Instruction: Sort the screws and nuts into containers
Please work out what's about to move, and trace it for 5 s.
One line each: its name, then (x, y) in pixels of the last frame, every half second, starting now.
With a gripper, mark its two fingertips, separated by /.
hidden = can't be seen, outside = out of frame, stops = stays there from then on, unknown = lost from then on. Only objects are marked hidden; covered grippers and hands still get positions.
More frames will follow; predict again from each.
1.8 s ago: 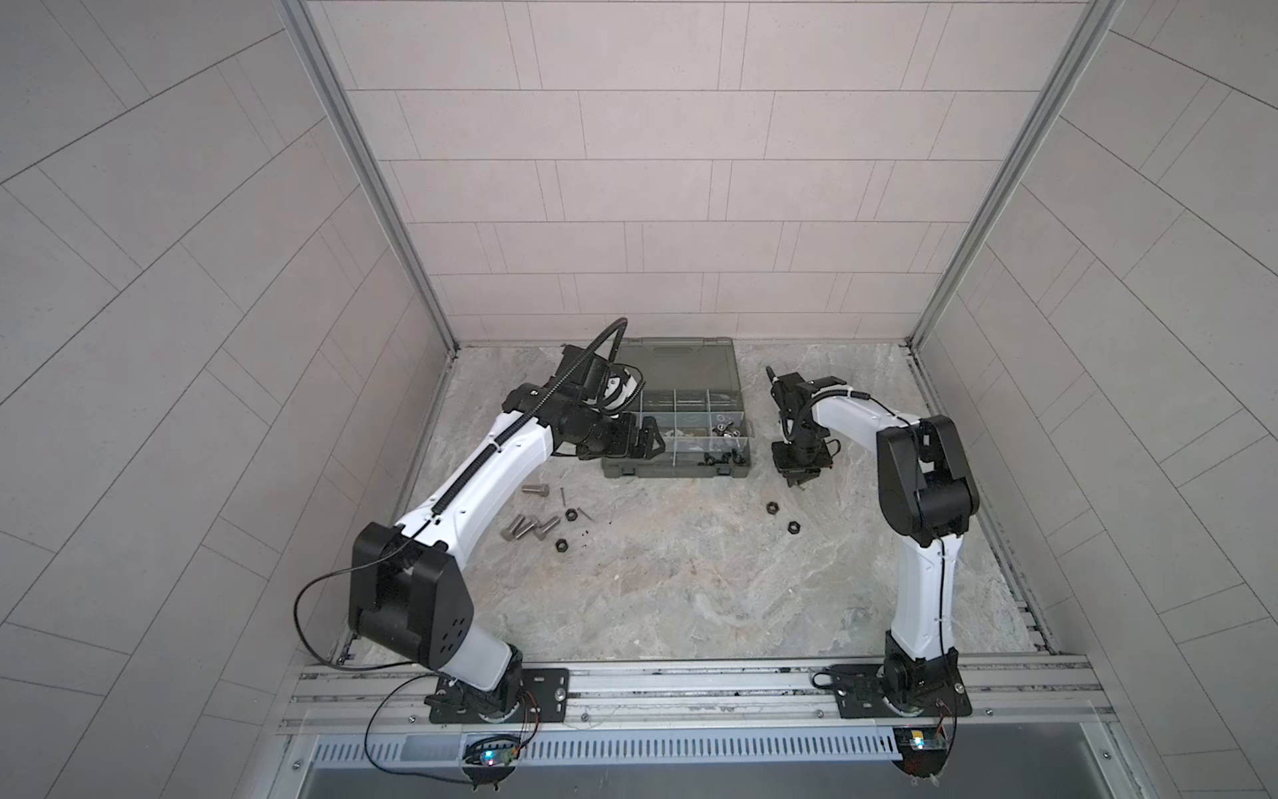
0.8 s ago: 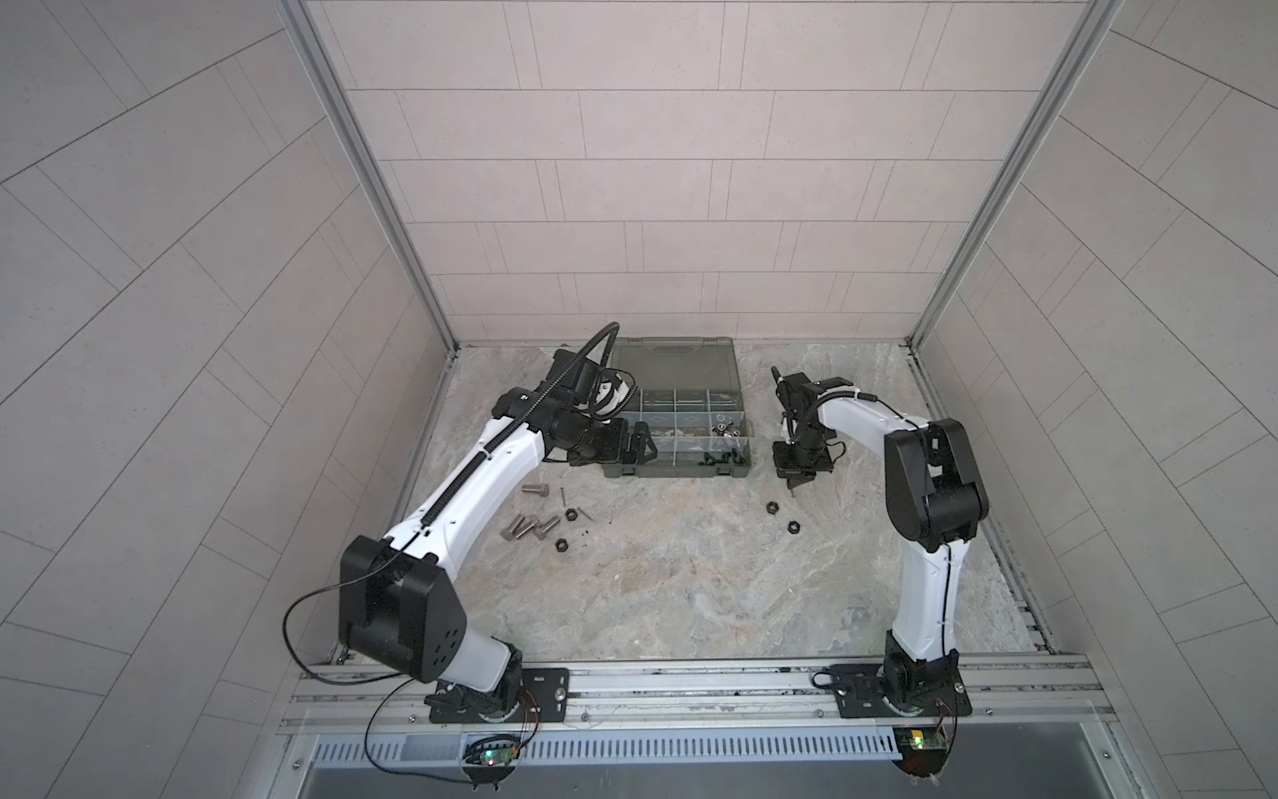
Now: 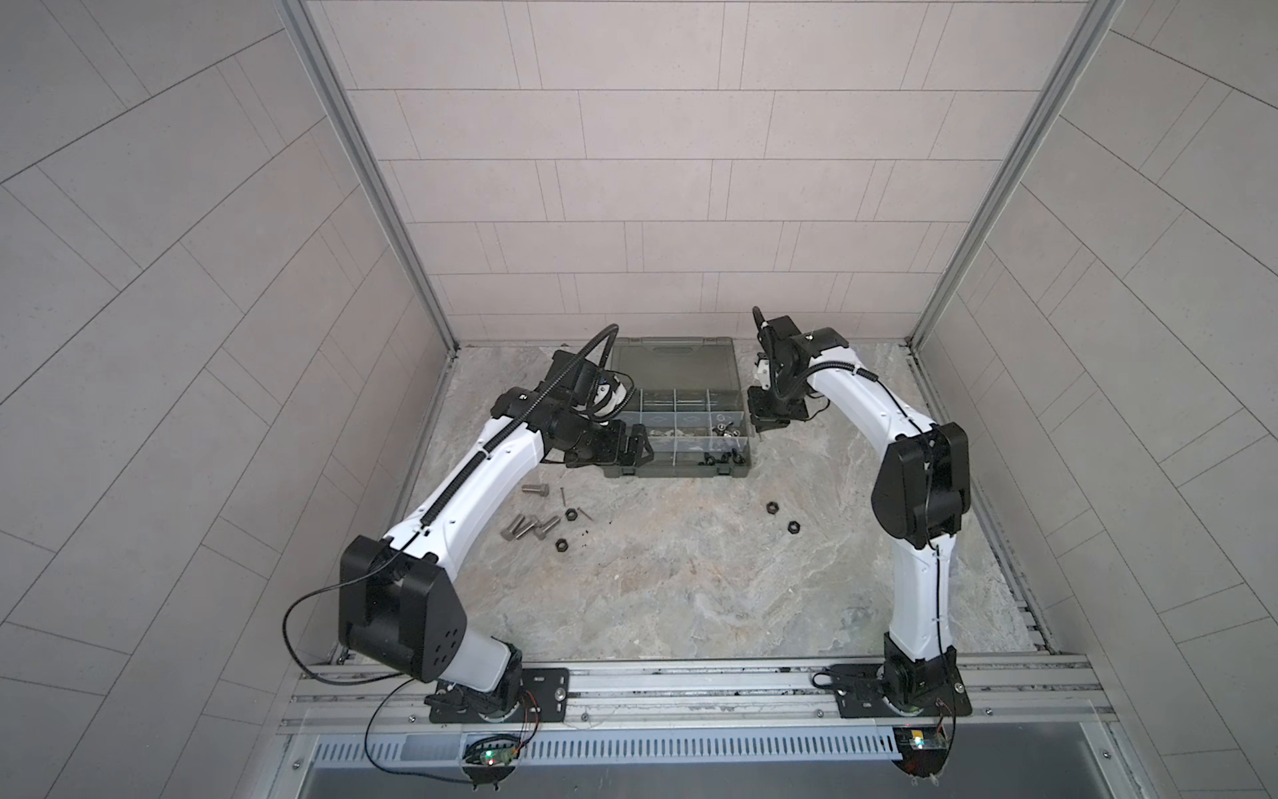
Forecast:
small thin screw: (761, 433) (725, 419) (705, 420) (701, 423) hidden hidden hidden hidden hidden hidden hidden
left gripper: (643, 465)/(653, 451) (635, 465)/(645, 453) (633, 465)/(643, 453) (631, 465)/(641, 453) (628, 467)/(638, 455) (615, 491)/(625, 479) (612, 503)/(625, 493) (603, 510)/(620, 500) (595, 514)/(615, 504) (585, 517)/(606, 508) (582, 516)/(599, 509)
right gripper: (757, 429)/(763, 427) (721, 417)/(727, 415) (701, 418)/(707, 416) (697, 421)/(703, 420) (694, 422)/(706, 422) (713, 433)/(725, 435) (734, 473)/(752, 480) (746, 489)/(766, 500) stops

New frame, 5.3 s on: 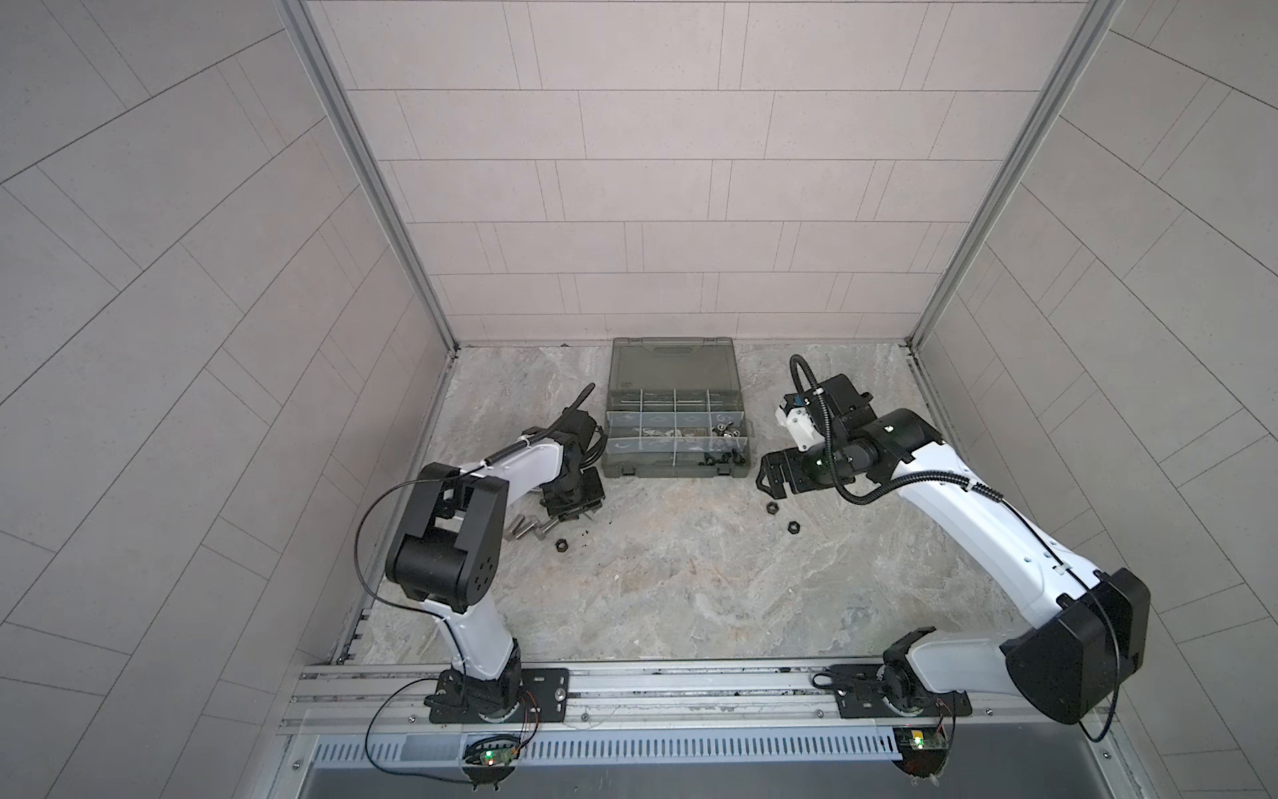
small thin screw: (585, 515) (585, 515) (585, 515) (601, 473) (639, 439) hidden hidden hidden hidden hidden hidden
left gripper: (581, 515)/(595, 509) (581, 513)/(589, 509) (581, 513)/(589, 509) (597, 471)/(605, 467) (635, 437)/(643, 433) (650, 433)/(659, 429) (664, 428)/(675, 424) (679, 423)/(691, 419) (661, 428)/(675, 424) (569, 487)/(585, 483) (553, 499)/(569, 495)
right gripper: (757, 487)/(777, 499) (761, 489)/(779, 501) (767, 489)/(787, 501) (771, 487)/(791, 499) (775, 485)/(793, 497) (779, 487)/(797, 499) (783, 488)/(801, 501) (787, 489)/(805, 503) (781, 481)/(799, 493) (749, 471)/(767, 481) (721, 471)/(741, 481)

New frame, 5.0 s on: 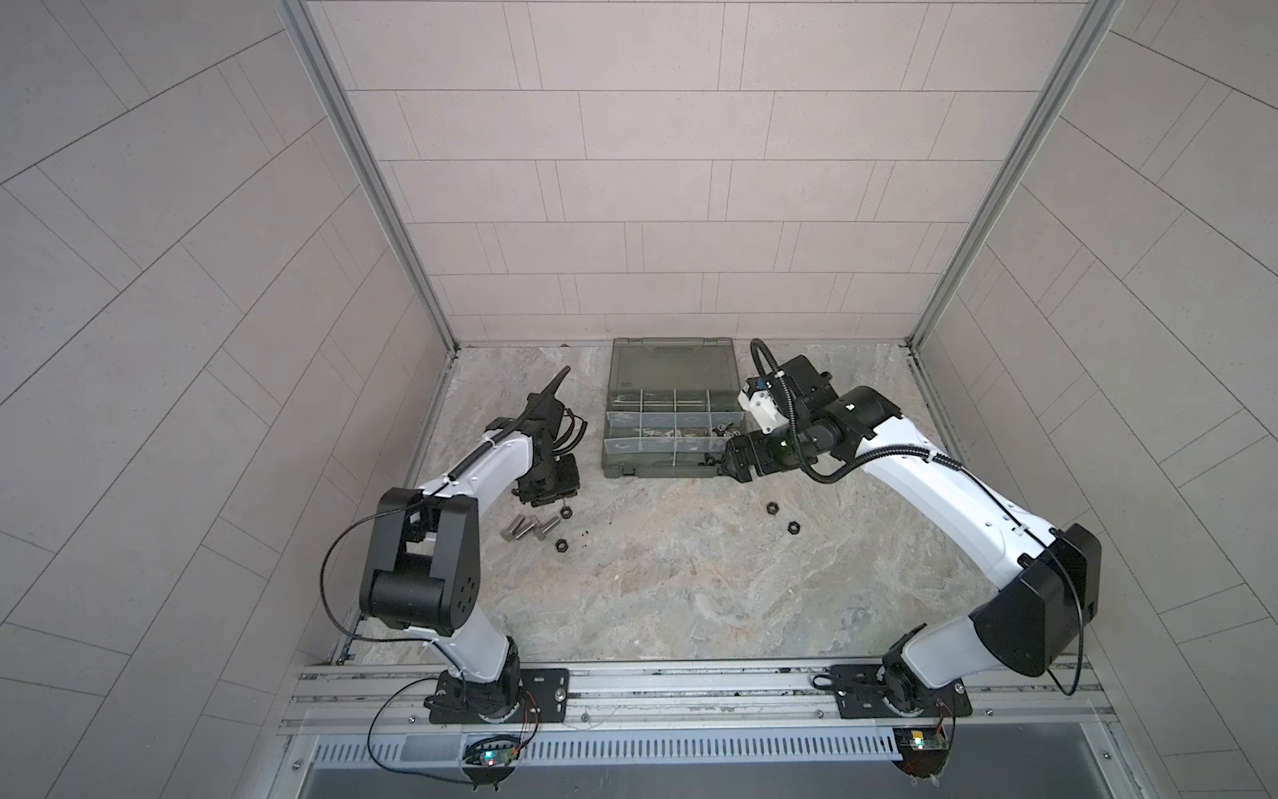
small thin screw: (563, 495) (563, 495) (563, 495) (562, 495) (573, 473) (605, 432) (644, 418) (667, 413) hidden hidden hidden
left gripper: (553, 499)/(569, 495) (553, 498)/(567, 494) (555, 497)/(567, 493) (555, 496)/(564, 493) (567, 471)/(575, 469) (601, 432)/(609, 430) (640, 417)/(648, 415) (669, 415)/(677, 413) (668, 421)/(677, 419) (645, 421)/(656, 417) (622, 421)/(635, 416)
right gripper: (721, 471)/(741, 481) (714, 470)/(734, 480) (716, 471)/(736, 481) (723, 473)/(742, 481) (736, 477)/(755, 487) (751, 481)/(769, 491) (759, 484)/(778, 495) (766, 485)/(786, 497) (769, 483)/(789, 495) (764, 476)/(783, 487) (759, 470)/(777, 480)

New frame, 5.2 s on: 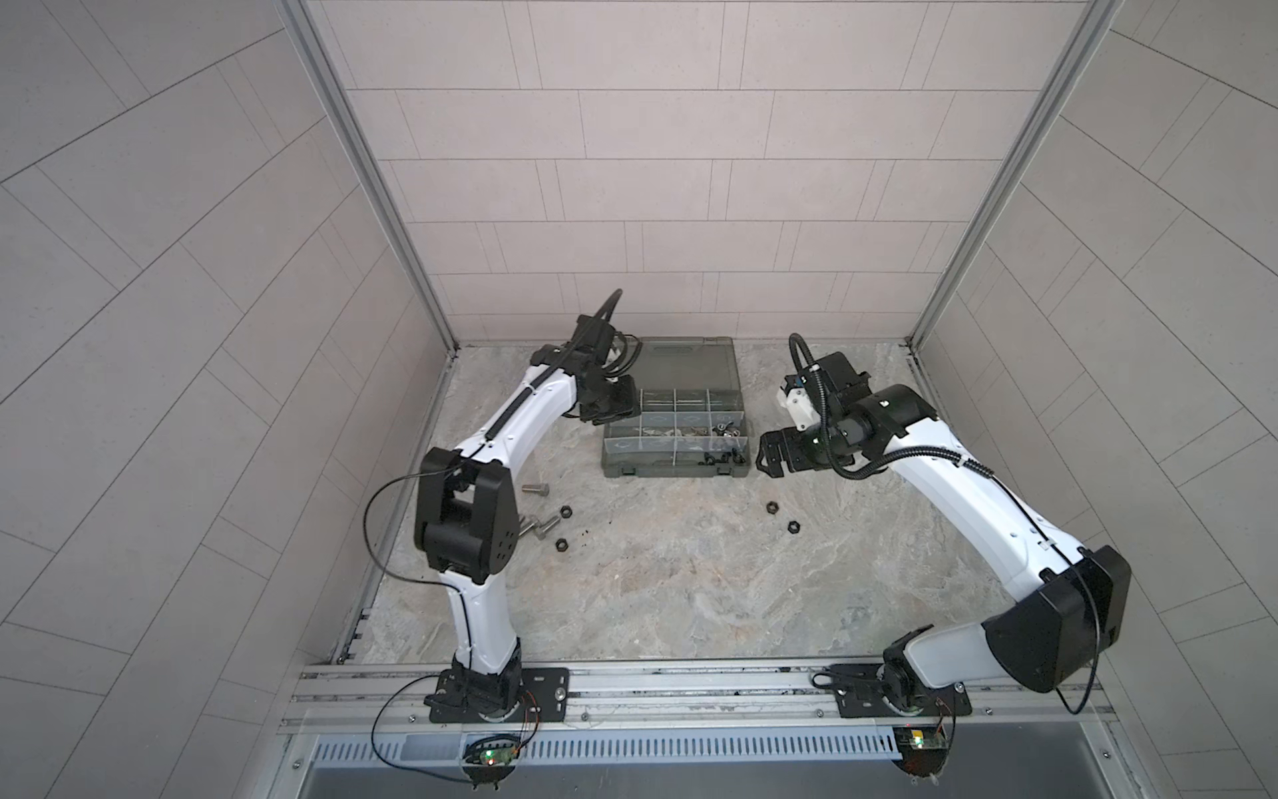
large silver bolt: (535, 489) (535, 489) (535, 489) (535, 489) (535, 489) (535, 489) (533, 487) (534, 487) (543, 480) (565, 461) (586, 442)
left gripper: (613, 421)/(627, 415) (565, 464)/(583, 452) (527, 497)/(547, 481) (527, 497)/(545, 481) (526, 495)/(543, 480) (527, 494)/(541, 481) (527, 491)/(538, 481) (528, 491)/(540, 481) (537, 484)/(549, 476) (559, 465)/(571, 457) (580, 446)/(592, 438)

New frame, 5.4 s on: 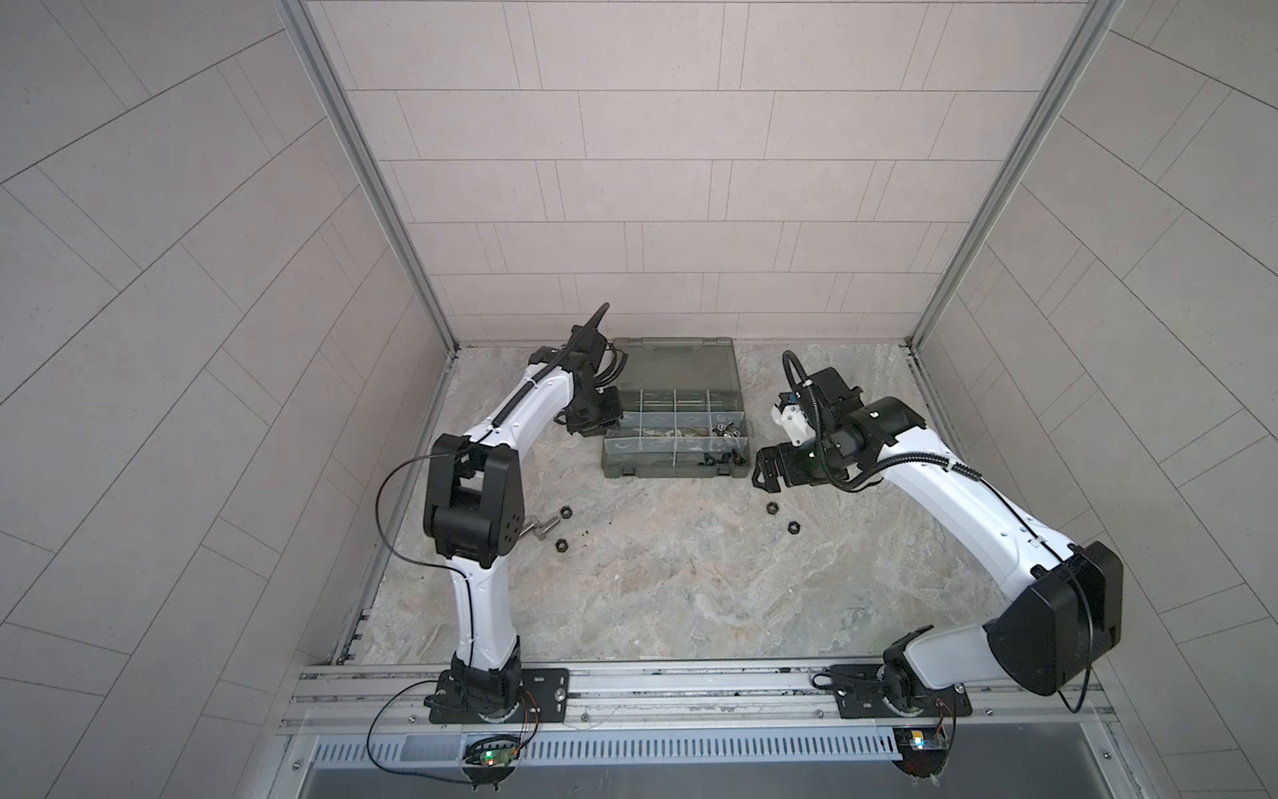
large silver bolt: (603, 427) (638, 422) (650, 423) stops
left gripper: (597, 431)/(609, 423) (632, 426)/(644, 418) (644, 425)/(656, 419) (645, 429)/(659, 423) (640, 426)/(659, 418) (615, 440)/(635, 432) (564, 495)/(587, 489) (543, 519)/(567, 515) (543, 523)/(566, 521) (544, 525)/(562, 524) (548, 511)/(562, 511)
right gripper: (753, 483)/(771, 493) (763, 483)/(782, 493) (770, 480)/(790, 490) (772, 478)/(791, 489) (772, 477)/(791, 489) (759, 477)/(779, 488) (730, 476)/(750, 485) (715, 477)/(735, 486) (716, 480)/(735, 490) (723, 485)/(742, 494) (732, 489)/(752, 498)

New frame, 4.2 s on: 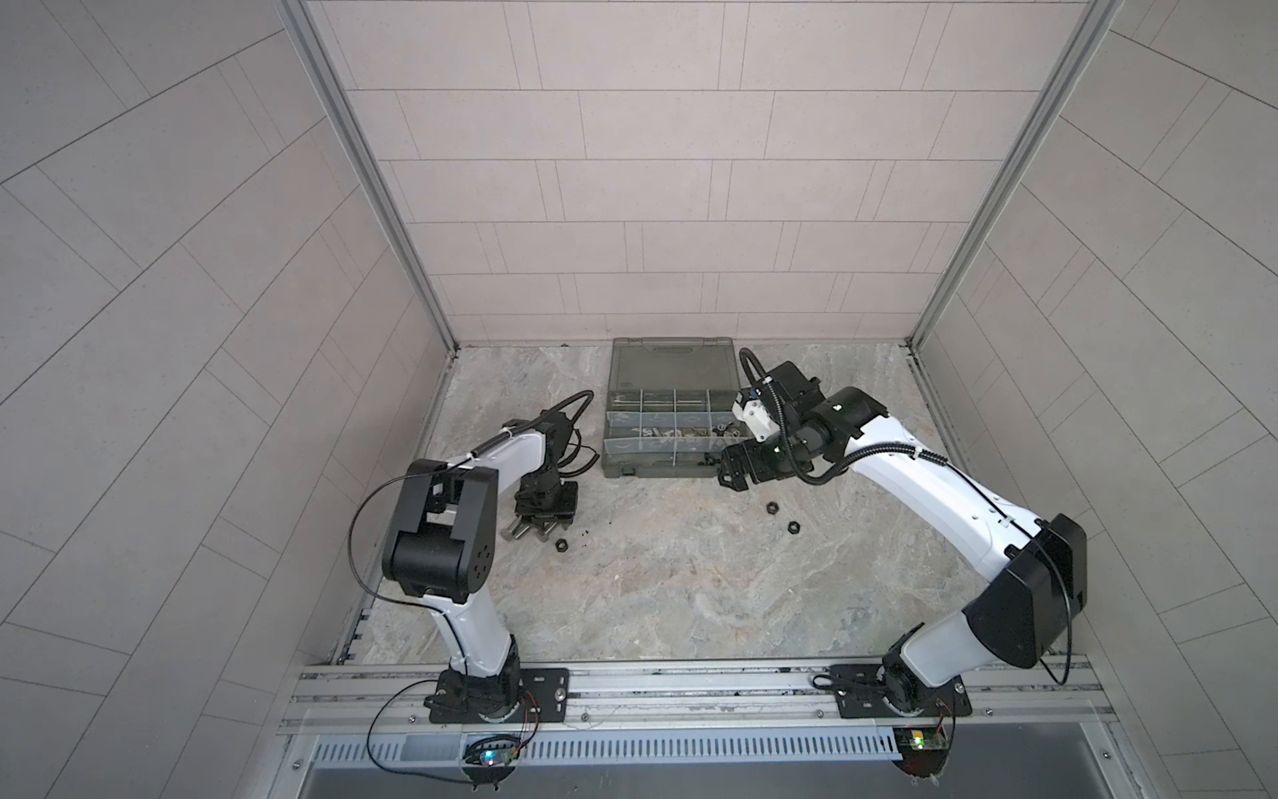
large silver bolt: (547, 527) (551, 529) (560, 487) (605, 452) (657, 425) stops
left gripper: (543, 525)/(565, 523) (545, 525)/(560, 525) (553, 483)/(567, 483) (597, 448)/(611, 447) (649, 421)/(663, 419) (651, 423)/(663, 421) (651, 423)/(663, 421) (647, 425)/(669, 423) (599, 427)/(621, 423) (523, 527)/(547, 515) (520, 527)/(545, 518)
right gripper: (719, 481)/(737, 491) (725, 488)/(745, 496) (739, 489)/(759, 500) (730, 473)/(749, 484) (715, 451)/(733, 461) (701, 437)/(719, 445) (695, 431)/(713, 439) (705, 433)/(721, 441) (697, 457)/(715, 465) (695, 479)/(713, 487) (701, 485)/(719, 493)

